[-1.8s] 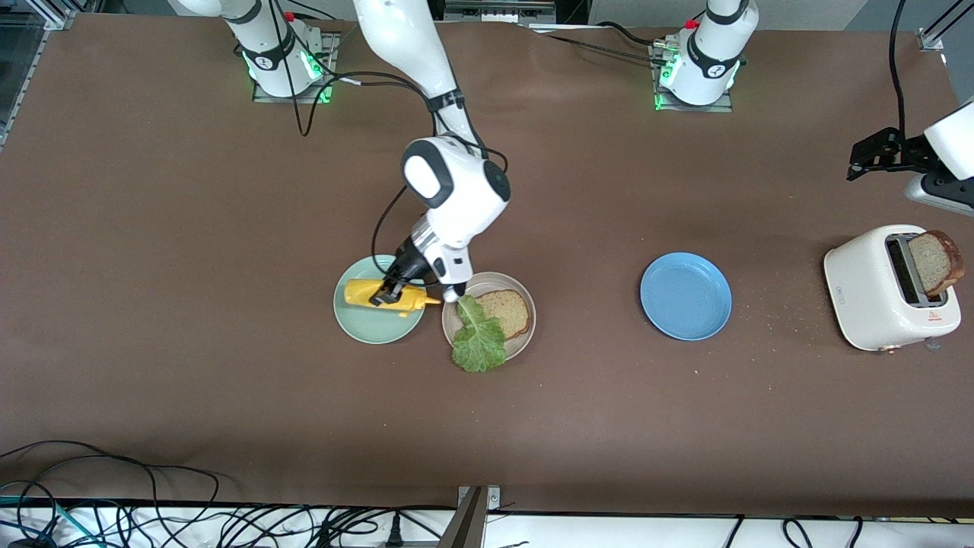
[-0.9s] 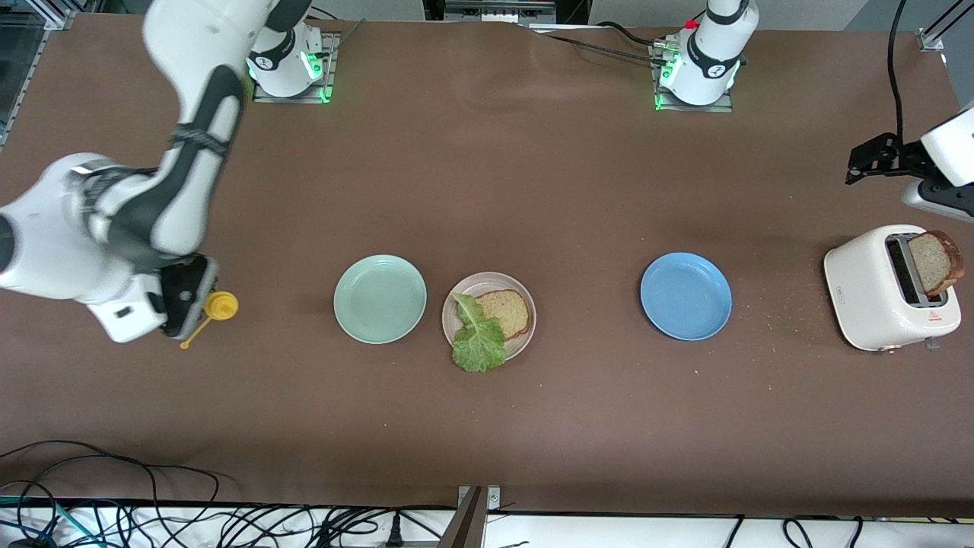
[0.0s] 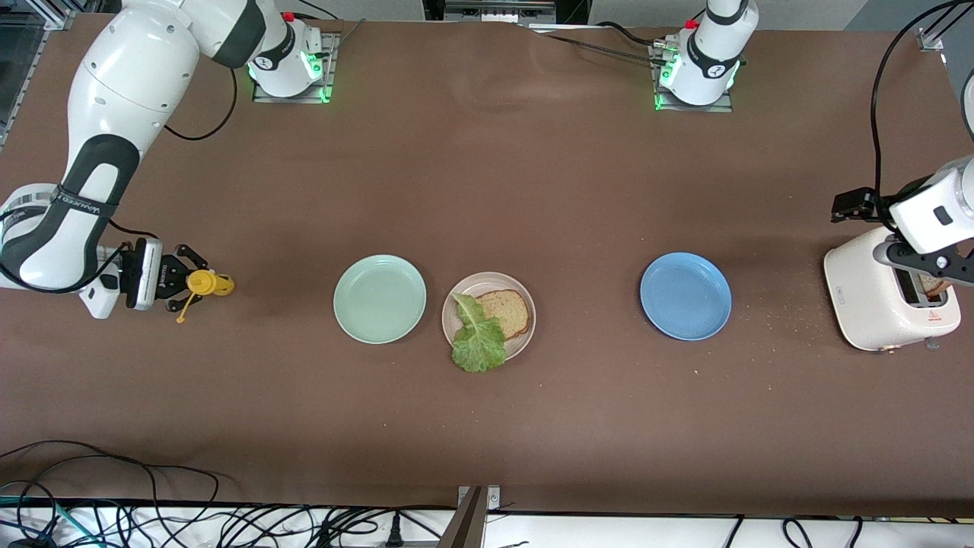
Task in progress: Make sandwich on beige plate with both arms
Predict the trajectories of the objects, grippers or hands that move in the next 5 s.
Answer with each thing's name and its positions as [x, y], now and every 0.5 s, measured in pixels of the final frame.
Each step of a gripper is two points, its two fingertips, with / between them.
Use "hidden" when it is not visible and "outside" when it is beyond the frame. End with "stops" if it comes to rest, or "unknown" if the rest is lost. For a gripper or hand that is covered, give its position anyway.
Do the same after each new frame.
slice of bread: [933, 263] [933, 263] [933, 263] [933, 263] [933, 263] [933, 263] [902, 261] [869, 259] [822, 260] [728, 272] [645, 284]
robot's left gripper: [837, 216]/[895, 231] [872, 220]/[933, 231] [929, 227]/outside [953, 243]/outside [931, 259]/outside [936, 257]/[964, 258] [955, 251]/[961, 251] [944, 238]/[949, 238] [839, 247]/[842, 247] [752, 263]/[754, 263] [672, 274]/[673, 274]
robot's right gripper: [225, 286]/[226, 279] [235, 289]/[236, 282] [245, 292]/[245, 286] [235, 304]/[239, 275] [188, 303]/[198, 264] [139, 308]/[149, 265] [56, 296]/[73, 249] outside/[13, 224] outside/[53, 256] [55, 240]/[106, 247] [35, 209]/[99, 208]

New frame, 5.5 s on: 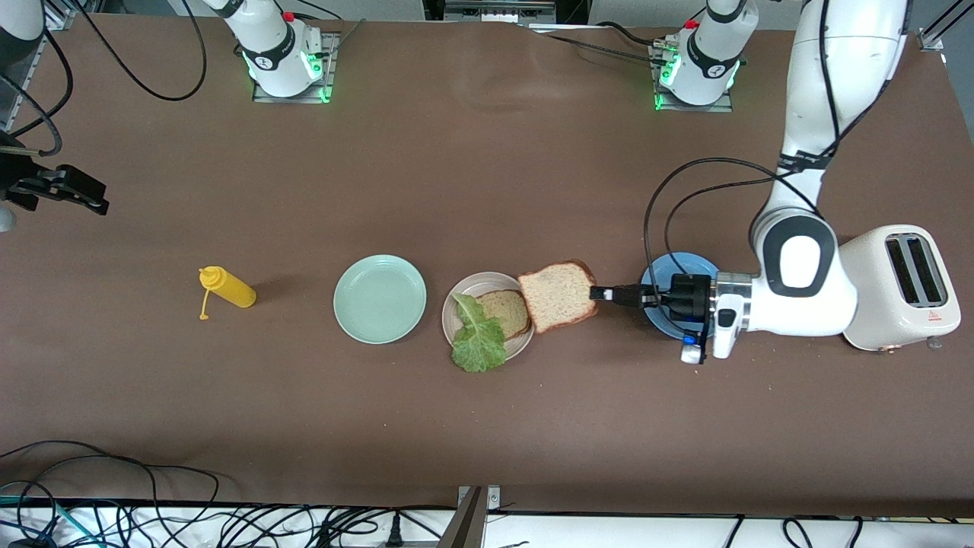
slice of bread: [558, 295] [518, 309] [491, 322] [477, 327] [479, 326] [483, 326] stops
robot's left gripper: [590, 291]/[591, 291] [549, 304]/[549, 303] [520, 313]/[521, 313] [503, 315]/[504, 315] [506, 314]/[507, 315] [513, 313]/[519, 318] [526, 317]/[533, 323] [552, 320]/[564, 326] [575, 328]/[590, 335] [613, 338]/[633, 342] [638, 343]/[667, 341]
robot's right gripper: [37, 205]/[102, 209] [28, 197]/[93, 203] [15, 200]/[81, 207] [11, 200]/[70, 208] [35, 215]/[92, 221] [24, 206]/[82, 212] [35, 212]/[92, 216] stops

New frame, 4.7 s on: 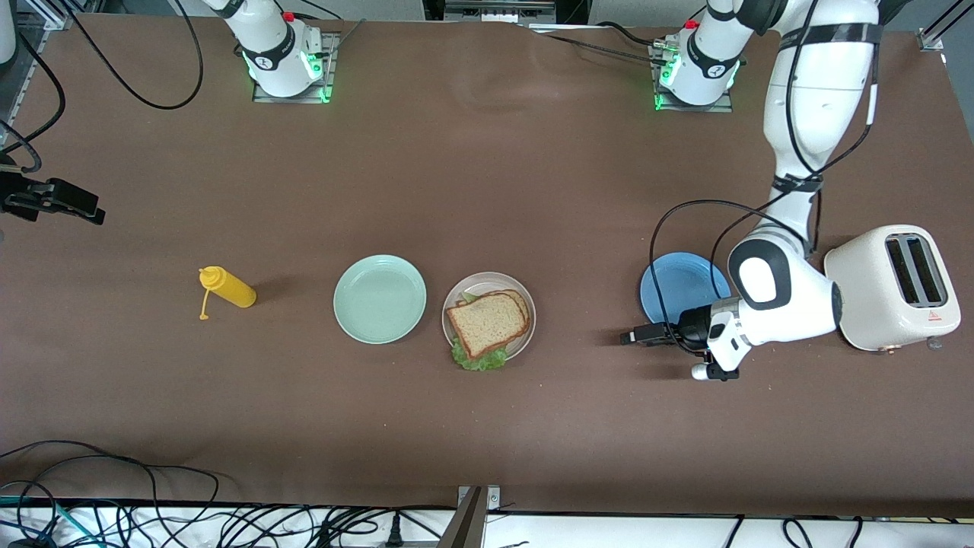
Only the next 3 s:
robot's left gripper: [622, 339]/[645, 341] [647, 338]/[678, 336] [698, 307]/[742, 306] [744, 274]/[796, 273] [799, 228]/[855, 225] [819, 209]/[880, 207] [822, 206]/[883, 205]

